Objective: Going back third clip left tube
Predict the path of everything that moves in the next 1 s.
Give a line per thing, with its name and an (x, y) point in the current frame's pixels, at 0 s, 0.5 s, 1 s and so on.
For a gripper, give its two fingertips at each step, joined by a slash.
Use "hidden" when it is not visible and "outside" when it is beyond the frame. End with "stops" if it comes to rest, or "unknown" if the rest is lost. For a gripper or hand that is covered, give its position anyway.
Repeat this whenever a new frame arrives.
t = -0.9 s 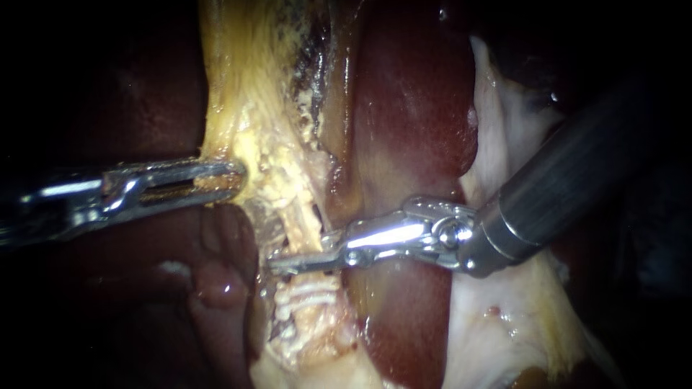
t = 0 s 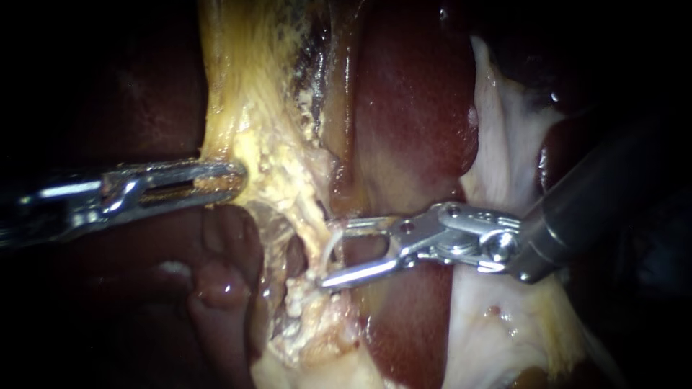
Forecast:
white surgical clip: (329, 250) (299, 250) (304, 247)
right gripper: (327, 228)/(321, 284) (373, 196)/(384, 260) (397, 177)/(411, 251)

